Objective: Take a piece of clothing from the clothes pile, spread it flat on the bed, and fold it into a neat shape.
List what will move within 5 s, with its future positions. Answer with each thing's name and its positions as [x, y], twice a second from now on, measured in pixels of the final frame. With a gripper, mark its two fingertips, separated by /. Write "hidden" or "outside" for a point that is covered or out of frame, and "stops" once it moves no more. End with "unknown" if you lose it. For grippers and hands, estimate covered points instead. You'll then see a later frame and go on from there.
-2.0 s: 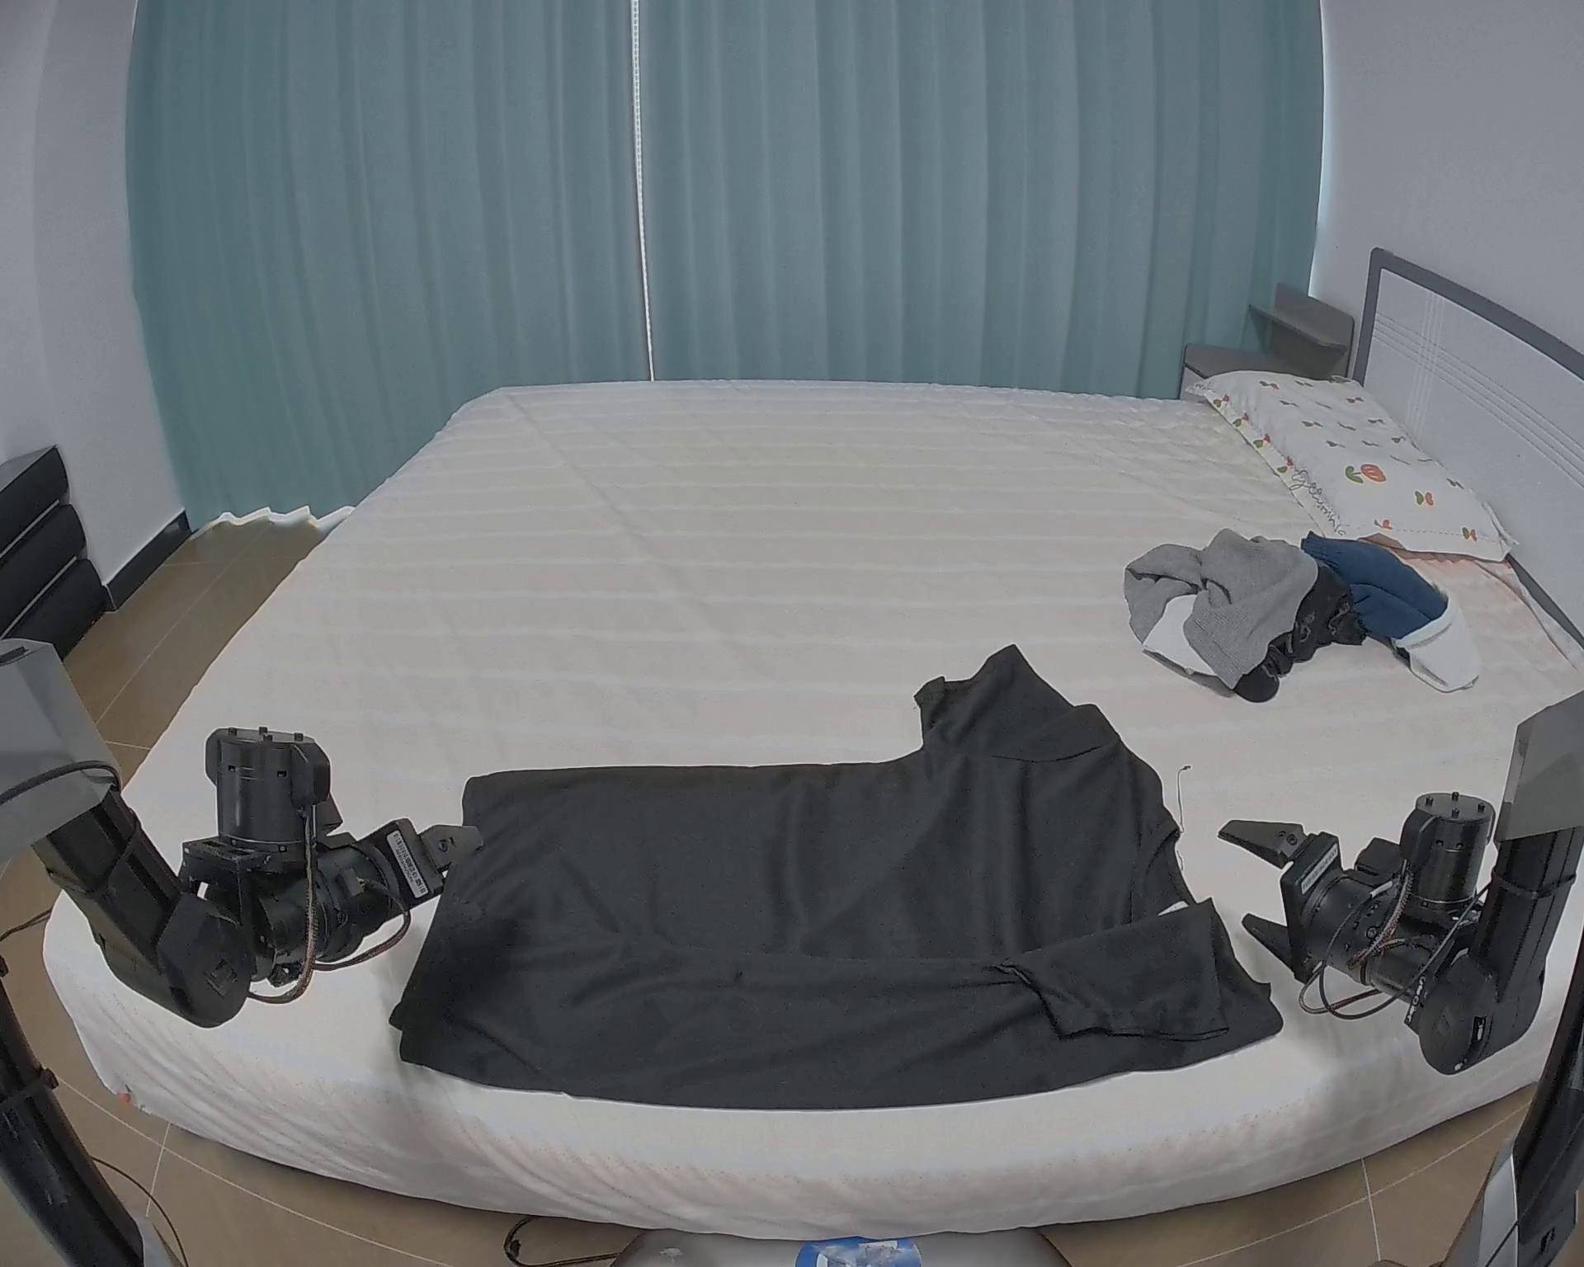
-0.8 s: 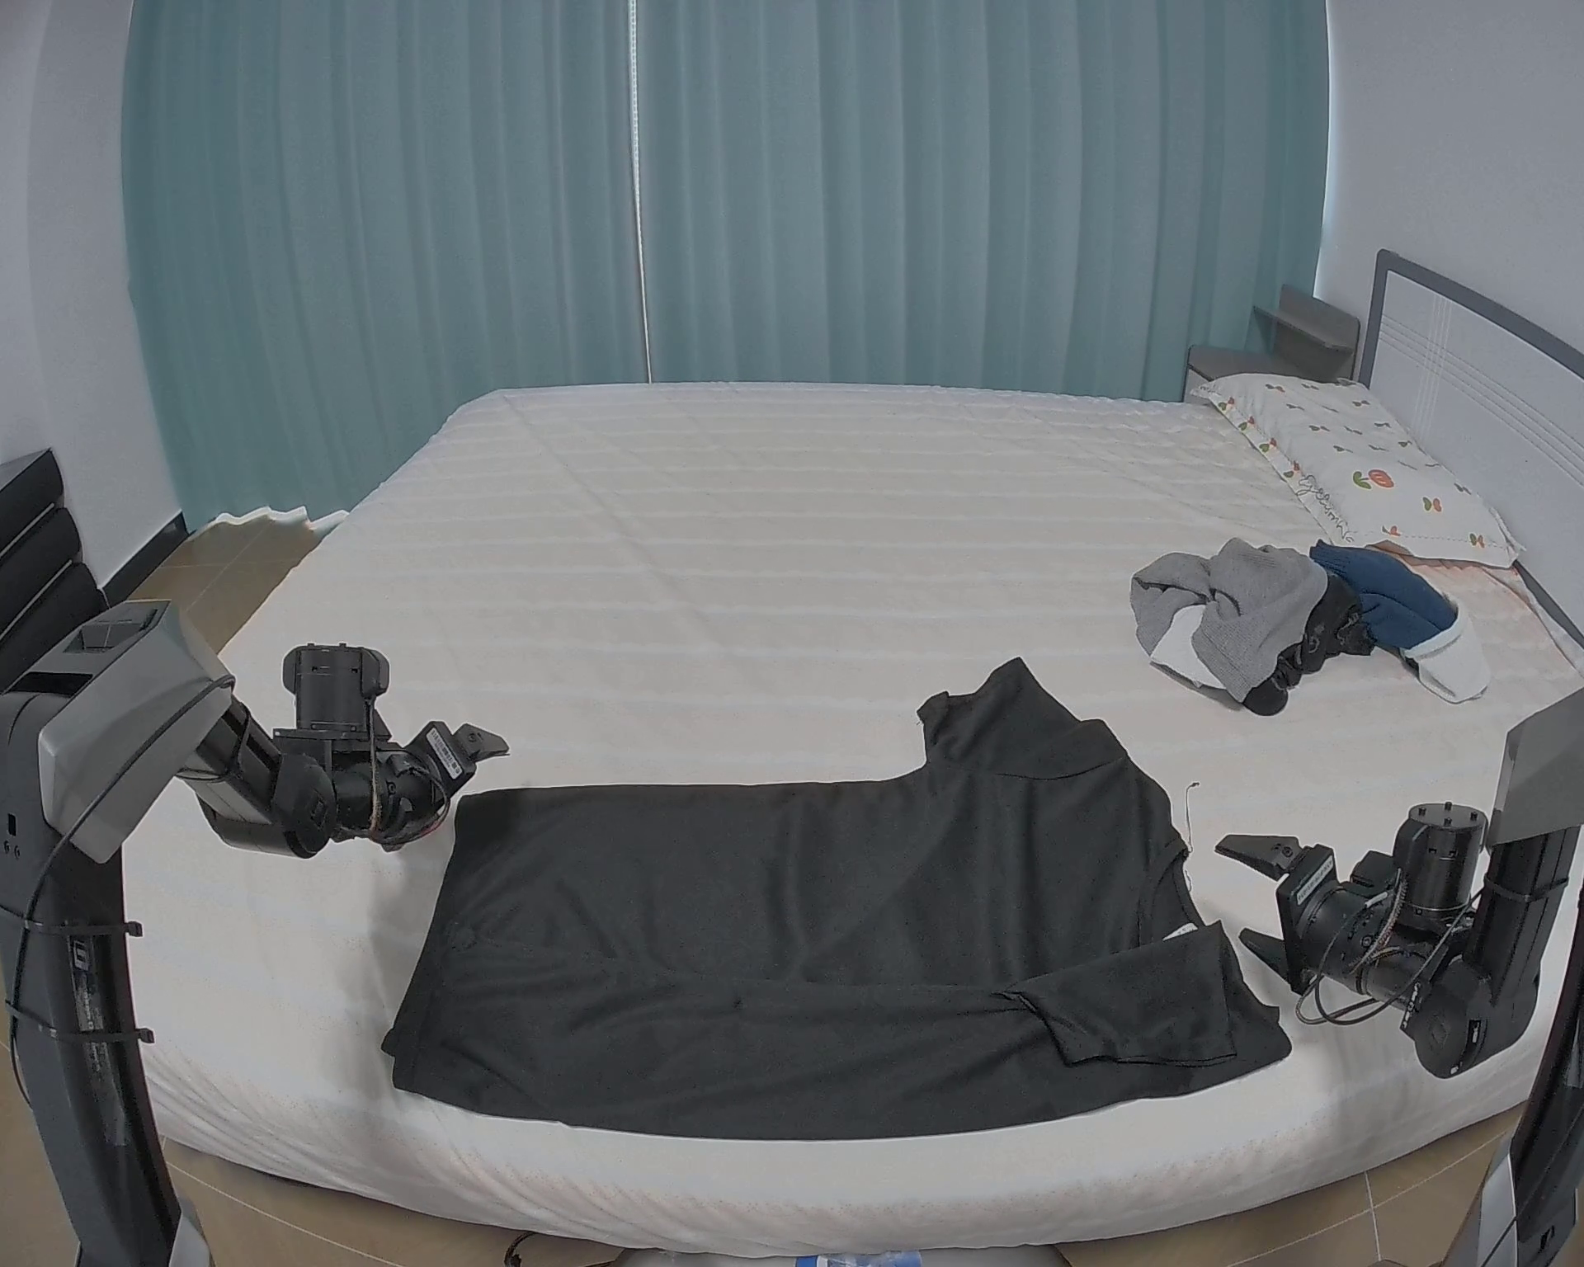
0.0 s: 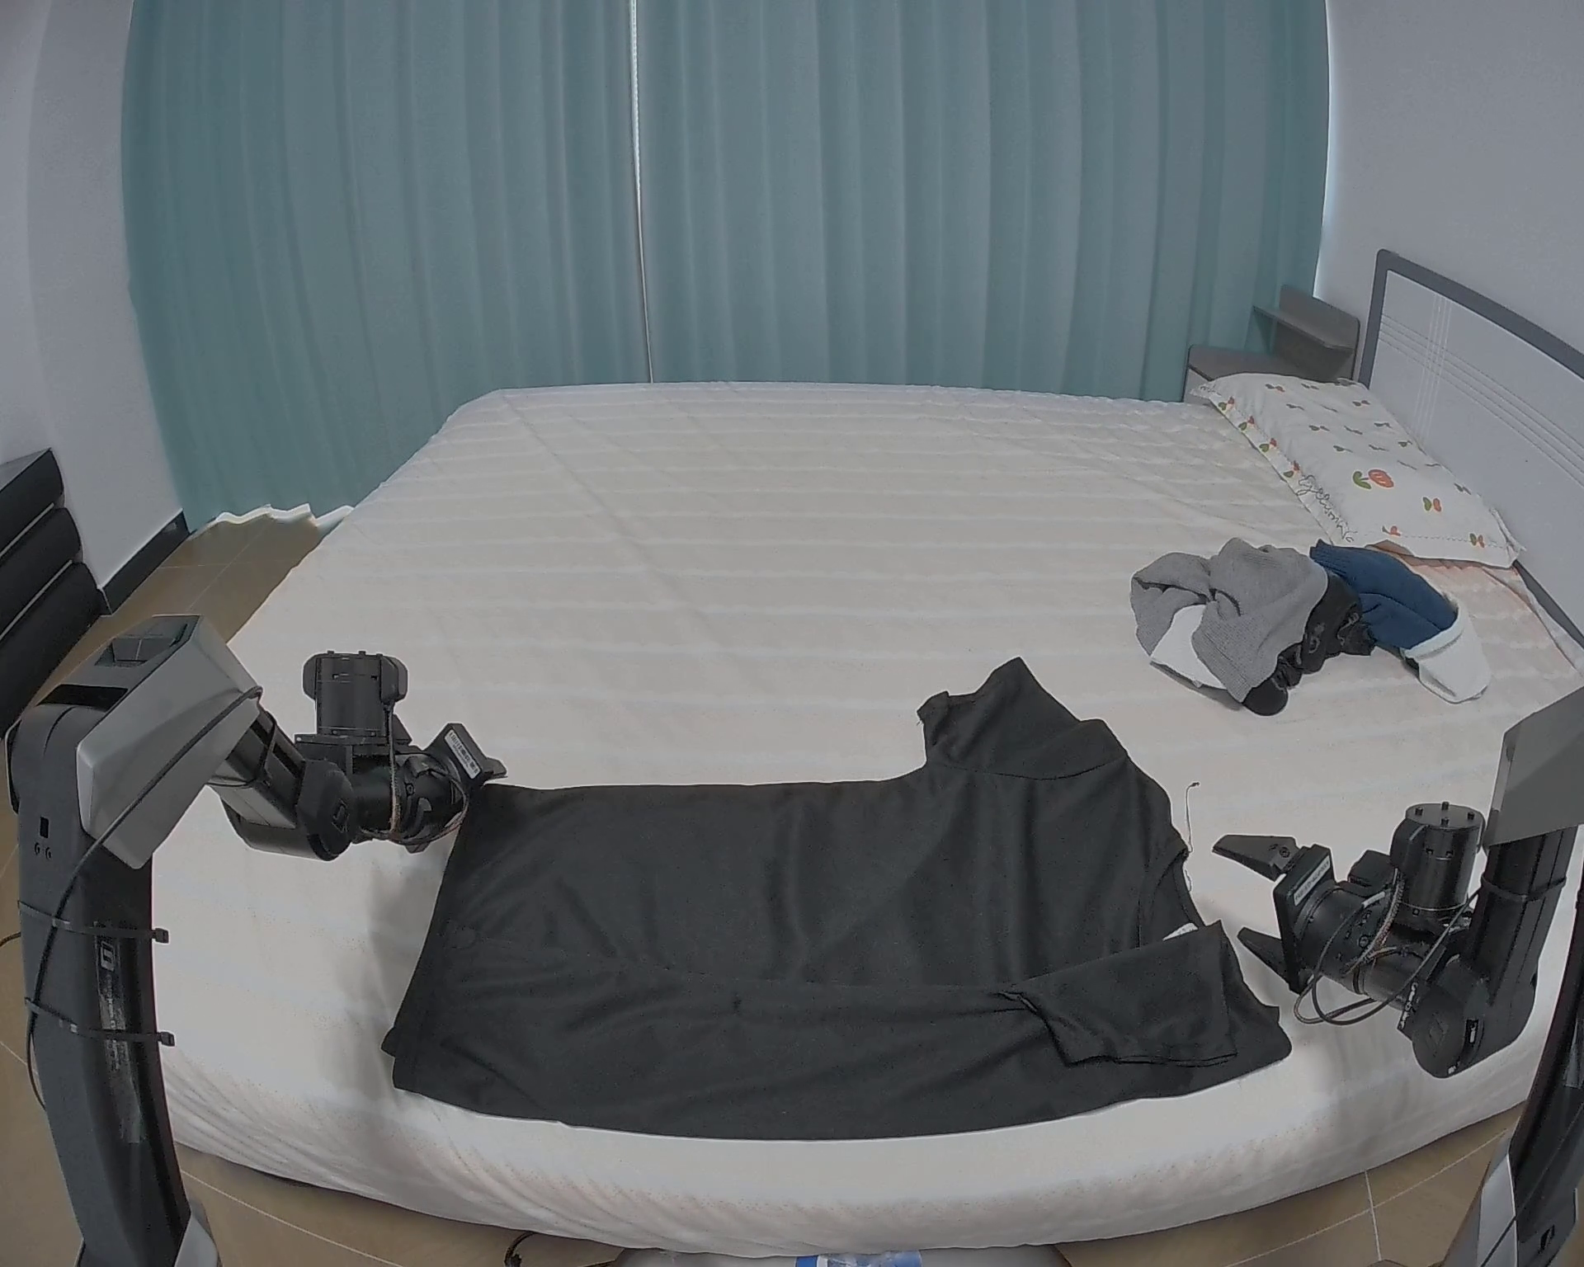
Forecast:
robot's left gripper: [483, 792]/[497, 778] [471, 783]/[474, 779] [467, 785]/[470, 781] [466, 796]/[470, 792] [466, 800]/[470, 796] [464, 797]/[467, 793] [447, 768]/[450, 763] [420, 747]/[424, 743] [417, 746]/[420, 742] [420, 758]/[424, 754] [417, 788]/[421, 785]
robot's right gripper: [1226, 835]/[1247, 922] [1210, 797]/[1239, 877] [1150, 719]/[1211, 773] [1075, 700]/[1142, 740] [1071, 704]/[1124, 735] [1119, 709]/[1122, 711] [1141, 667]/[1144, 669] [1130, 667]/[1133, 670] [1144, 658]/[1147, 660] [1150, 677]/[1154, 679] [1163, 728]/[1166, 730]

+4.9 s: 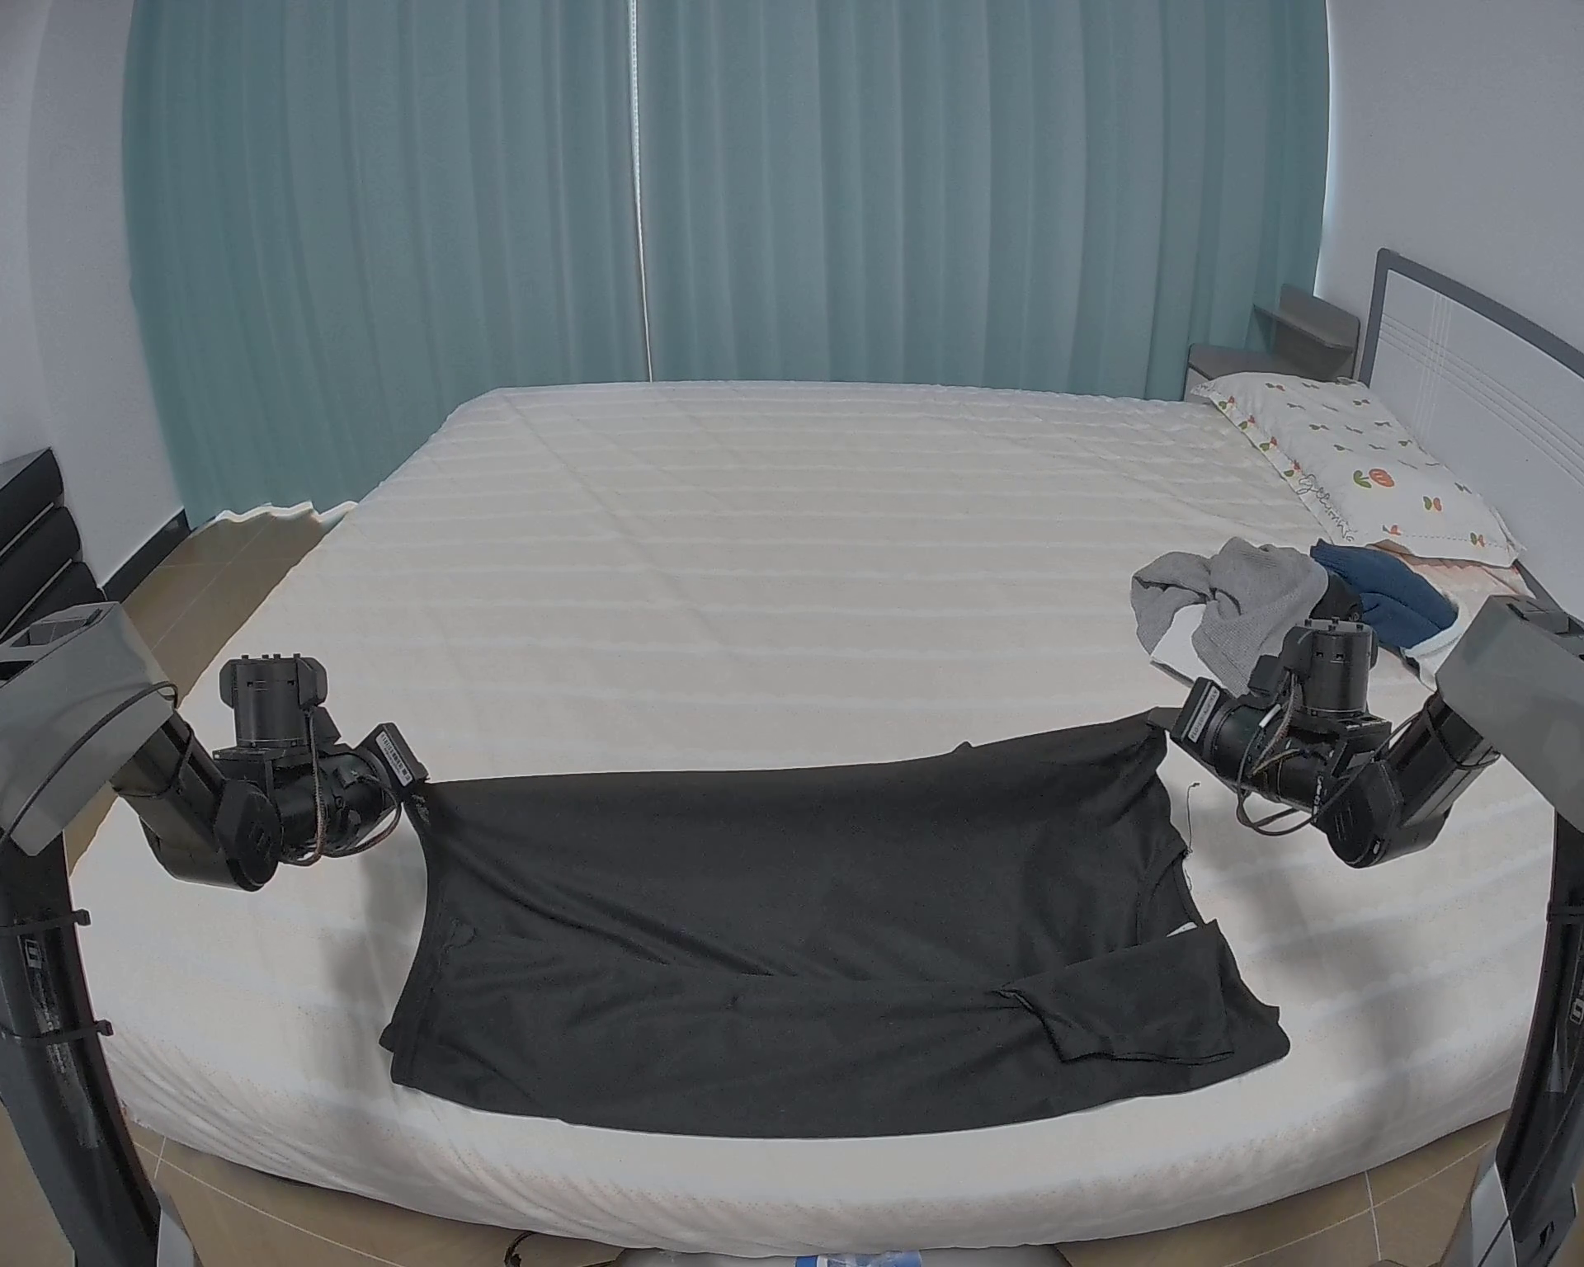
black shirt: [834, 935] [839, 963] stops
robot's left gripper: [417, 780]/[421, 776] [407, 824]/[412, 822] [400, 909]/[405, 907] [375, 922]/[427, 905] [345, 878]/[422, 834] [392, 867]/[455, 793] [419, 881]/[471, 823] [438, 844]/[441, 840] [434, 836]/[438, 832] [427, 832]/[431, 826] [393, 860]/[448, 779]
robot's right gripper: [1162, 711]/[1165, 714] [1179, 787]/[1182, 790] [1199, 874]/[1203, 876] [1182, 886]/[1224, 903] [1206, 792]/[1261, 851] [1205, 771]/[1245, 850] [1211, 783]/[1249, 863] [1181, 783]/[1221, 859] [1183, 804]/[1188, 812] [1192, 800]/[1195, 805] [1184, 729]/[1228, 803]

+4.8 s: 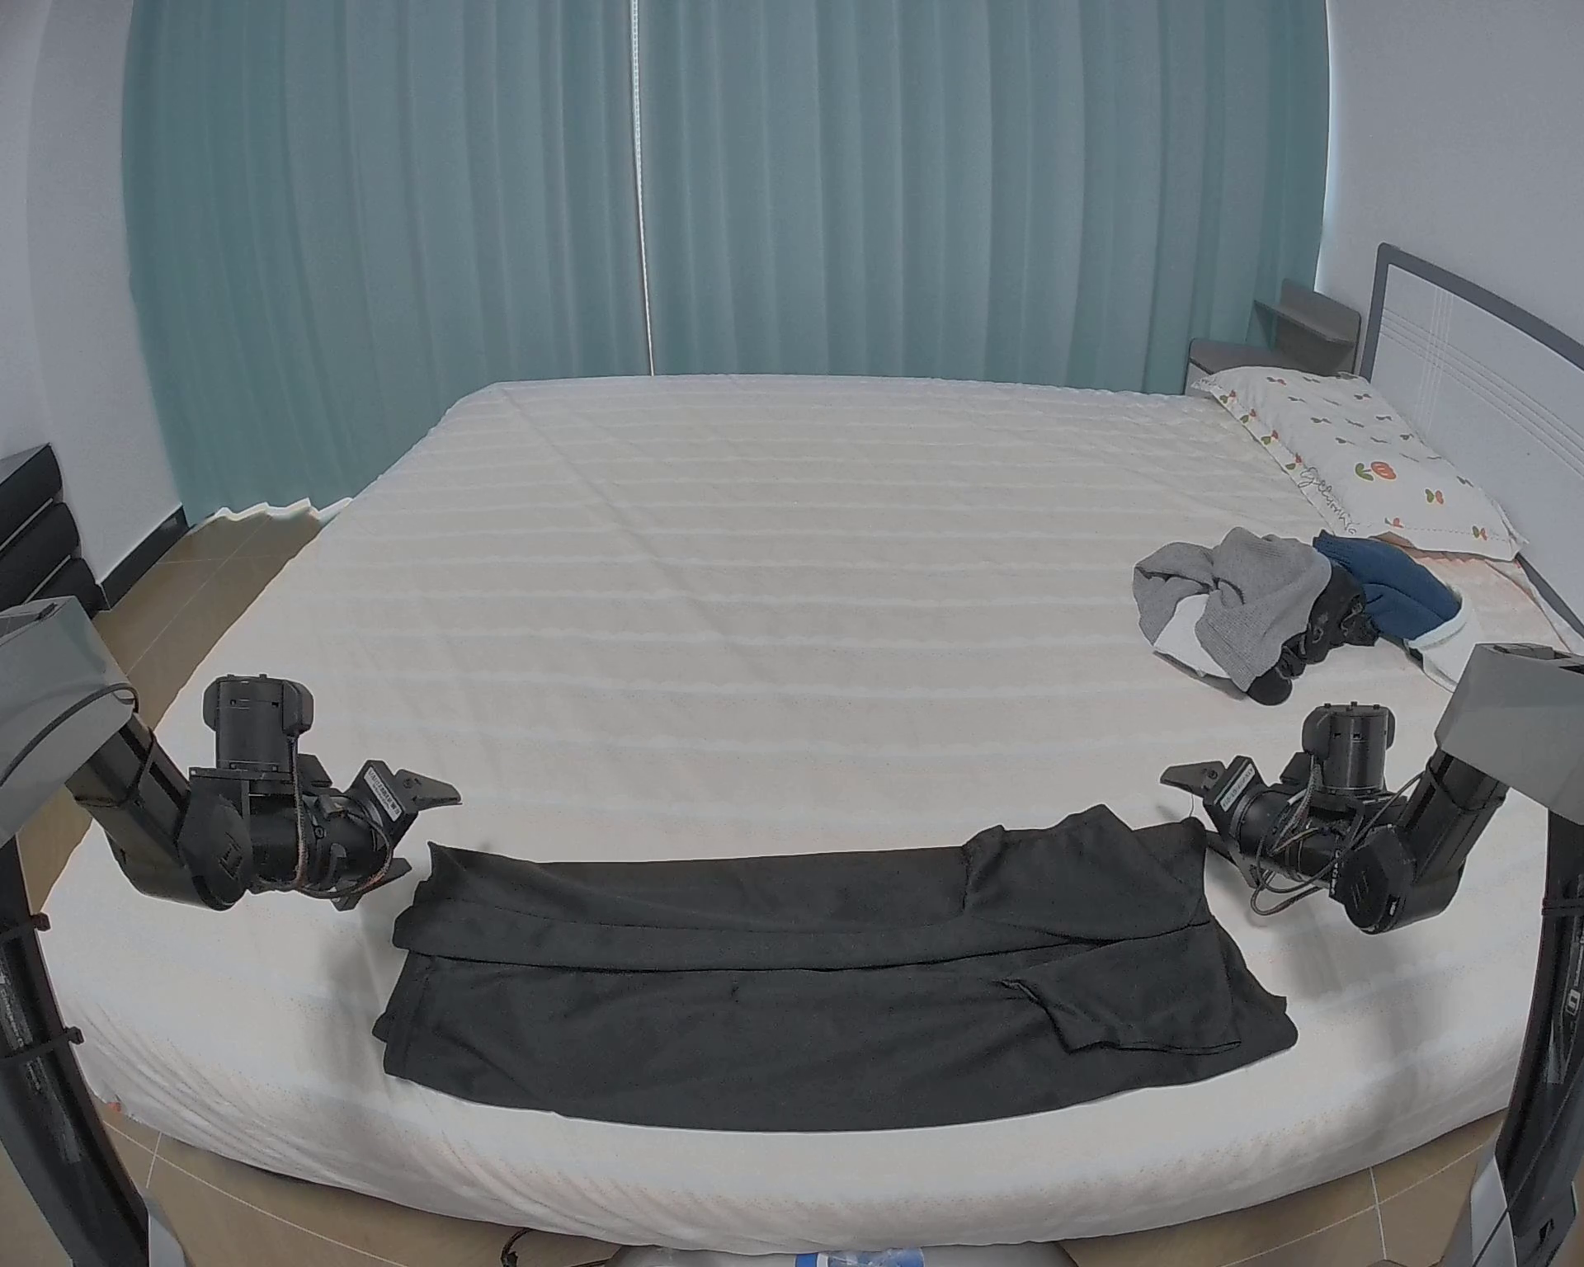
robot's left gripper: [404, 867]/[457, 796] [379, 840]/[433, 756] [377, 838]/[431, 754] [378, 840]/[432, 756] [378, 843]/[432, 760] [377, 850]/[432, 767] [369, 947]/[436, 875] [388, 958]/[461, 890] [420, 913]/[424, 909] [411, 891]/[416, 887] [407, 897]/[411, 893]
robot's right gripper: [1174, 761]/[1213, 827] [1146, 742]/[1204, 800] [1098, 807]/[1165, 853] [1122, 841]/[1150, 858] [1158, 859]/[1162, 861] [1169, 869]/[1185, 878] [1162, 834]/[1232, 890] [1148, 848]/[1217, 921] [1131, 874]/[1196, 961] [1104, 866]/[1170, 957] [1111, 854]/[1173, 946]

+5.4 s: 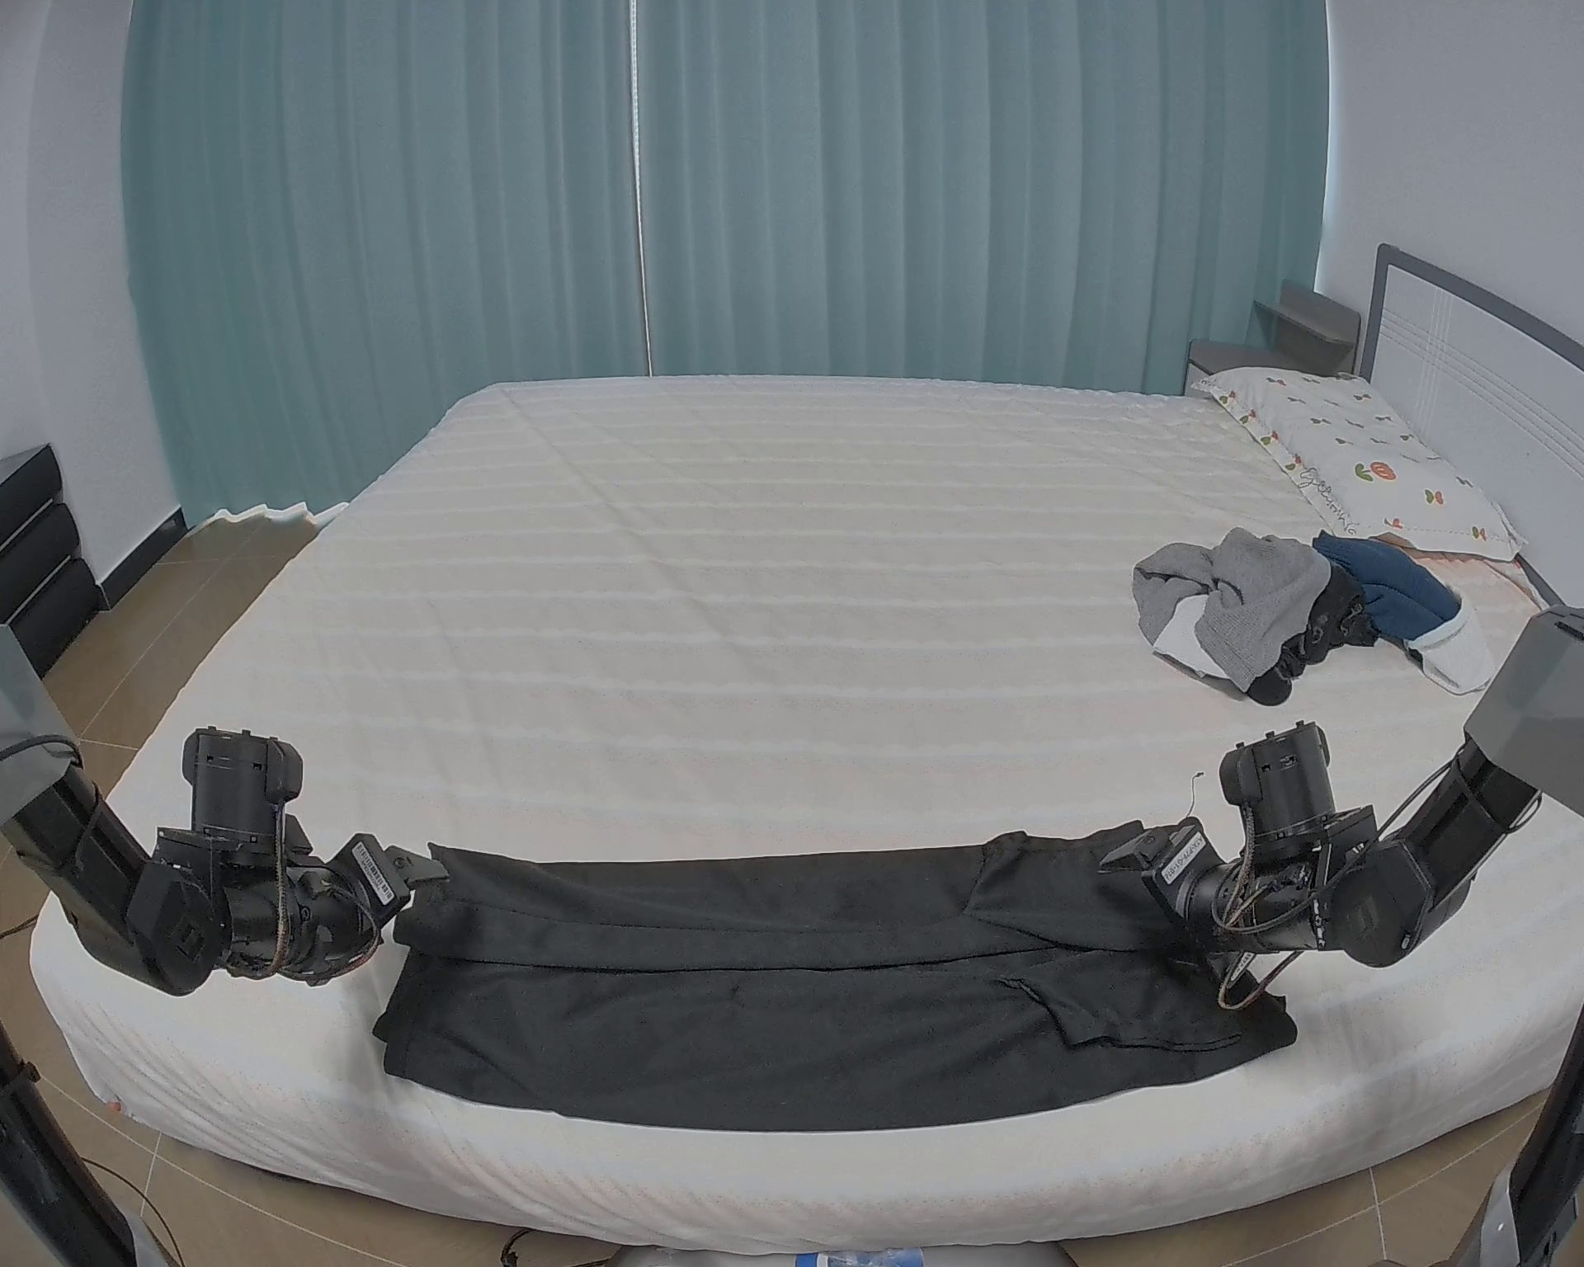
black shirt: [839, 977] [839, 977] [839, 977] [839, 977] [833, 966] [824, 949] [828, 955] [844, 976] stops
robot's left gripper: [376, 940]/[445, 875] [391, 947]/[466, 876] [433, 902]/[438, 897] [429, 893]/[433, 889] [417, 860]/[422, 856] [402, 774]/[406, 769] [403, 842]/[407, 838] [409, 932]/[414, 928] [366, 965]/[451, 912] [380, 878]/[451, 804] [447, 893]/[480, 860]
robot's right gripper: [1112, 855]/[1173, 947] [1111, 860]/[1173, 950] [1110, 858]/[1172, 948] [1126, 879]/[1156, 921] [1150, 844]/[1153, 850] [1160, 720]/[1163, 727] [1171, 815]/[1175, 820] [1179, 889]/[1184, 894] [1157, 860]/[1219, 922] [1188, 794]/[1248, 876] [1226, 789]/[1268, 878]

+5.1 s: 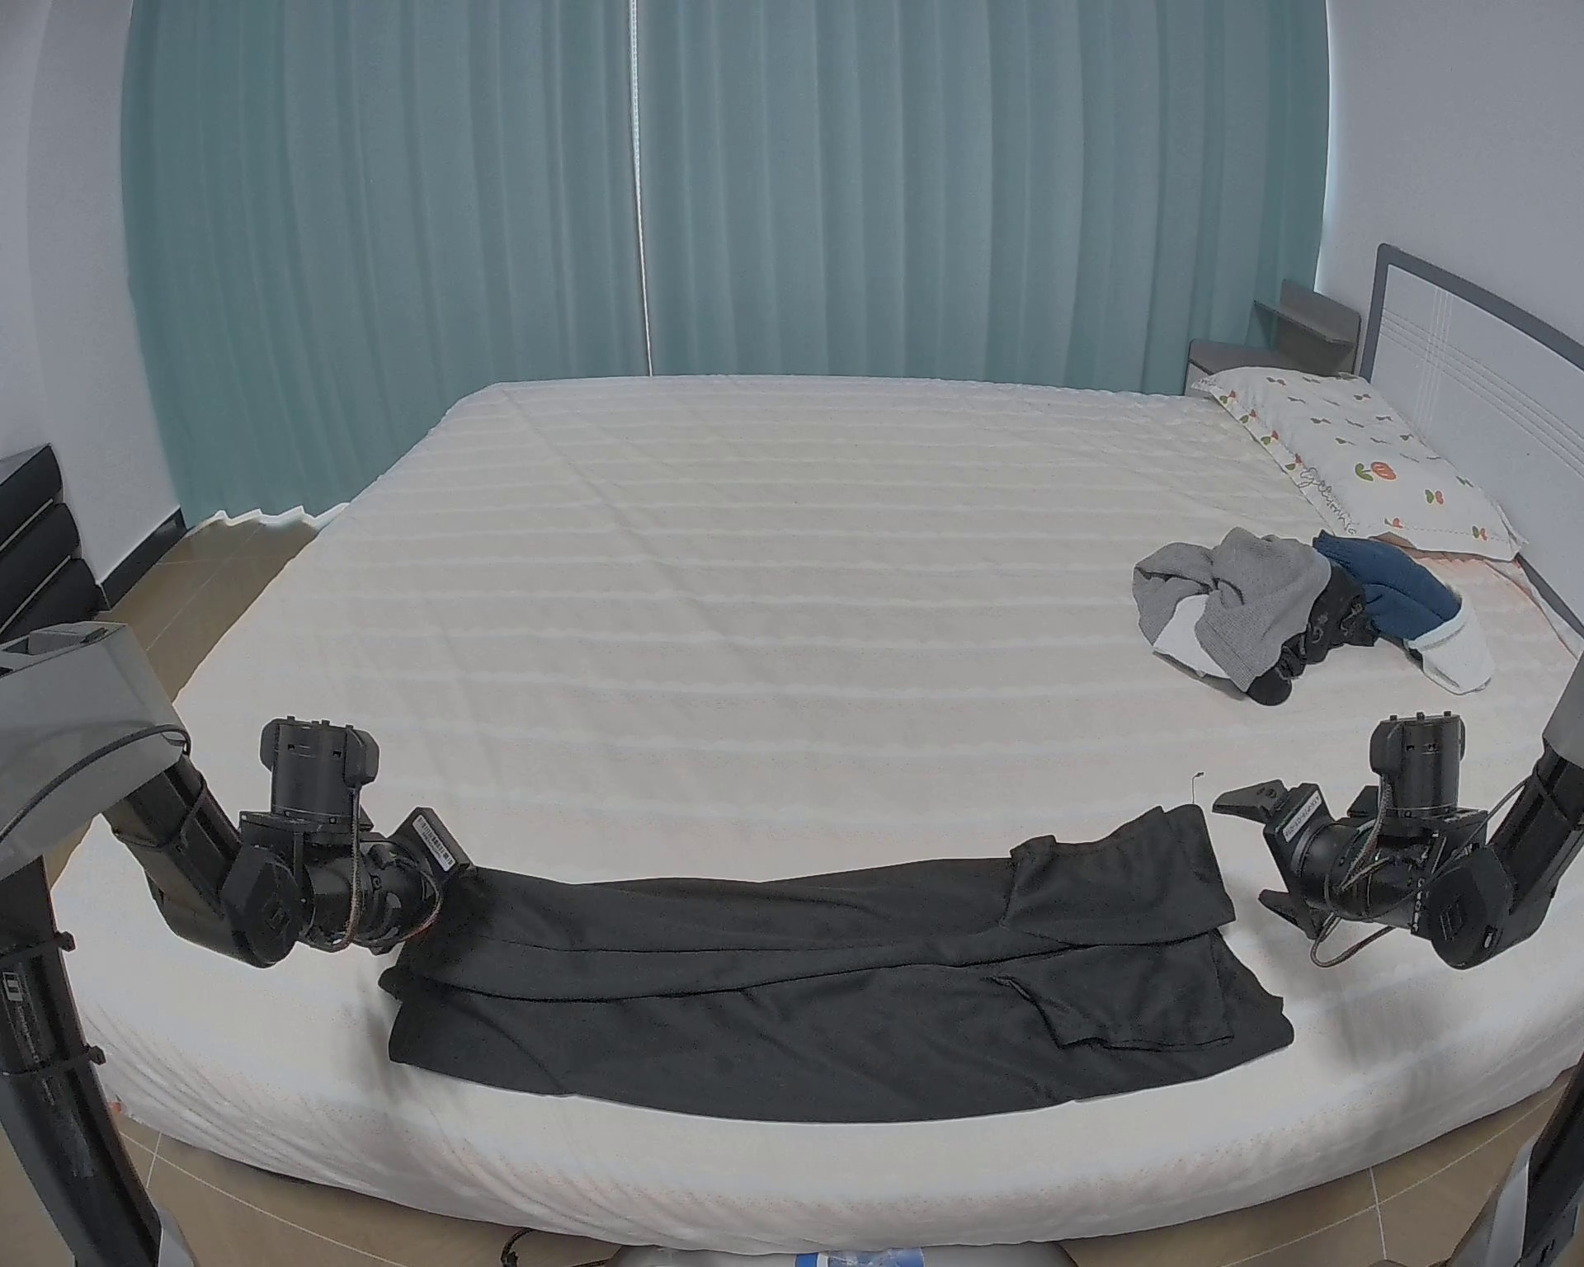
black shirt: [846, 980] [841, 968] [839, 968] [837, 956] [837, 933] stops
robot's left gripper: [453, 881]/[464, 871] [429, 856]/[433, 851] [399, 898]/[465, 820] [368, 936]/[437, 854] [387, 1000]/[460, 923] [420, 984]/[431, 973] [392, 983]/[396, 979] [380, 994]/[398, 979] [339, 944]/[414, 868] [369, 894]/[454, 845] [441, 856]/[446, 854]
robot's right gripper: [1223, 798]/[1265, 886] [1213, 820]/[1255, 906] [1204, 835]/[1249, 919] [1204, 826]/[1249, 912] stops

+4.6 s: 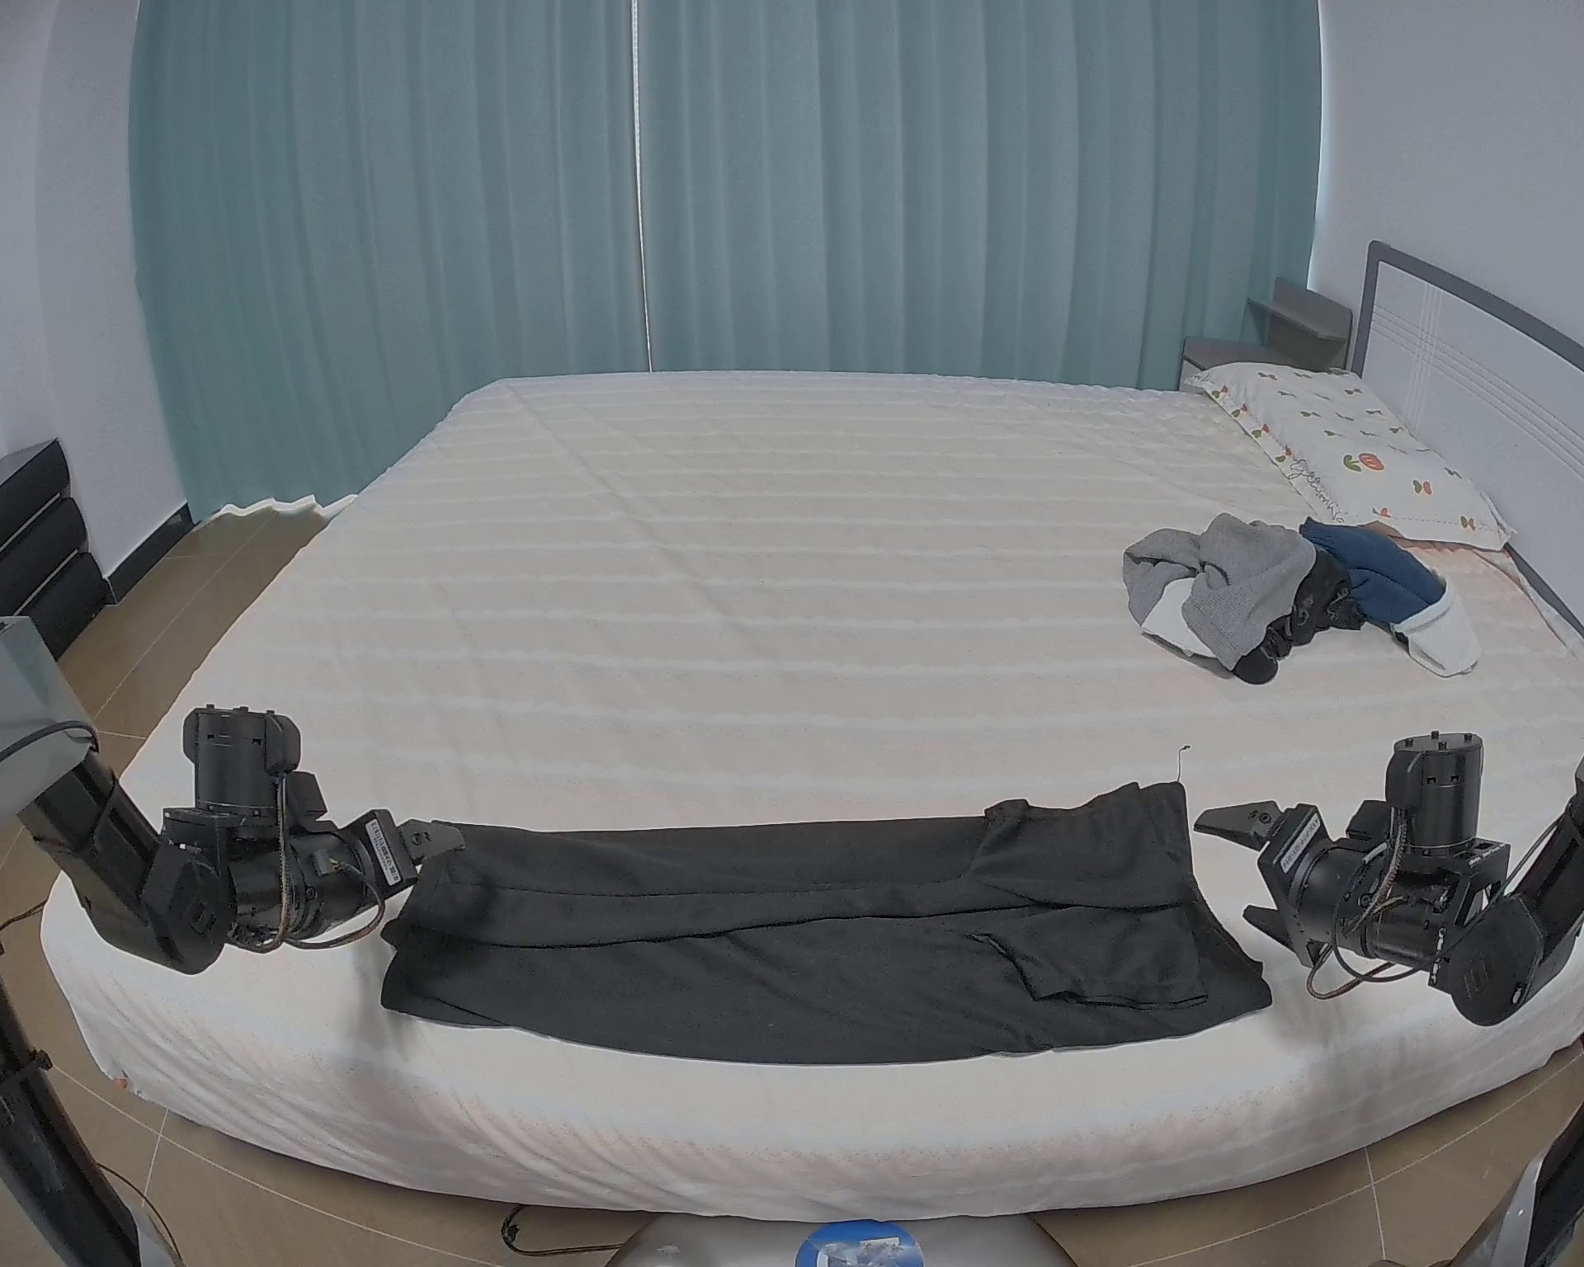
black shirt: [834, 928] [834, 928] [834, 928] [834, 928] [834, 928] [834, 924] [833, 905] [815, 892] [765, 894] [704, 897] [643, 900]
robot's left gripper: [381, 882]/[455, 844] [440, 863]/[455, 857] [405, 889]/[496, 860] [411, 906]/[501, 884] [445, 889]/[451, 887] [443, 872]/[449, 870] [449, 854]/[455, 851] [478, 826]/[484, 823] [509, 806]/[517, 803] [589, 783]/[597, 780] [712, 773]/[722, 770]

